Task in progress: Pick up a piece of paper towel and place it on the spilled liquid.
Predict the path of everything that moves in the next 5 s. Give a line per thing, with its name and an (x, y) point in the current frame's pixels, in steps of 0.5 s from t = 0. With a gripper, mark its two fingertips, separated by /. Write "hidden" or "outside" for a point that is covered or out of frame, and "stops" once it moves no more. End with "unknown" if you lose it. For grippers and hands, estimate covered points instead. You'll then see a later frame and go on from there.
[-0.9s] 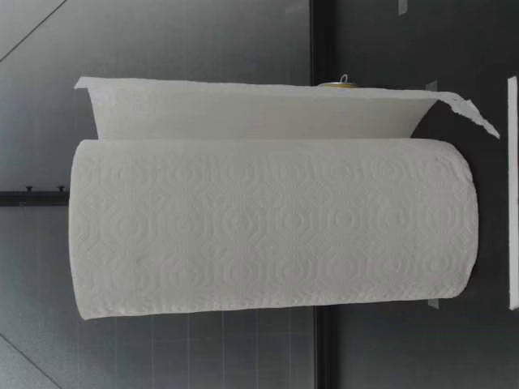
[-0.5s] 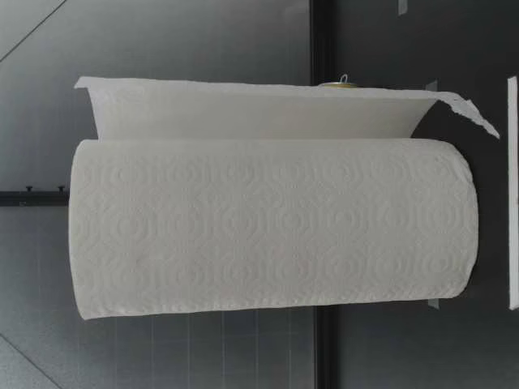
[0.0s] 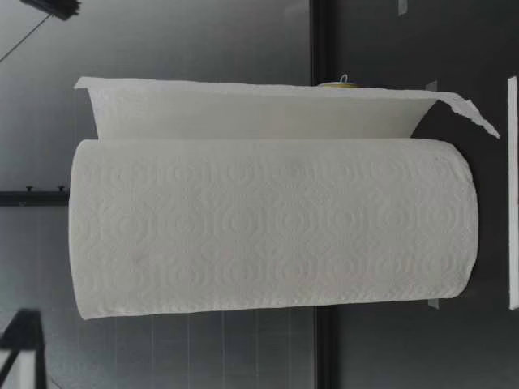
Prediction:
white paper towel sheet: (264, 115) (264, 115) (264, 115) (265, 117) (267, 118) (286, 108) (309, 96) (354, 83) (398, 61) (399, 28) (391, 7)
left gripper: (32, 310)/(24, 311) (60, 291)/(52, 292) (88, 271)/(79, 273) (88, 270)/(80, 271) (89, 268)/(81, 269) (90, 265)/(82, 267) (91, 262)/(83, 264) (92, 261)/(84, 263) (92, 261)/(84, 263) (92, 264)/(84, 265) (93, 265)/(85, 267)
right gripper: (76, 11)/(66, 16) (110, 49)/(84, 50) (144, 88)/(101, 84) (151, 110)/(123, 109) (158, 132)/(145, 133) (197, 110)/(188, 112) (245, 78)/(236, 79) (313, 18)/(305, 19) outside outside outside

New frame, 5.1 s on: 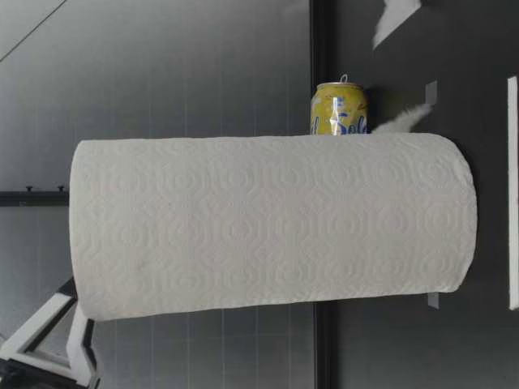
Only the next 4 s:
white paper towel sheet: (389, 4) (357, 2) (365, 4) (365, 11) (364, 22) (367, 31) (381, 34) stops
left gripper: (93, 266)/(85, 267) (93, 266)/(85, 267) (93, 263)/(85, 264) (90, 258)/(82, 260) (85, 262)/(77, 263) (68, 264)/(59, 265) (26, 268)/(16, 268) outside outside
right gripper: outside outside outside outside (313, 38)/(306, 41) (298, 52)/(285, 59) (256, 37)/(227, 53) (127, 63)/(111, 63) (31, 55)/(21, 57)

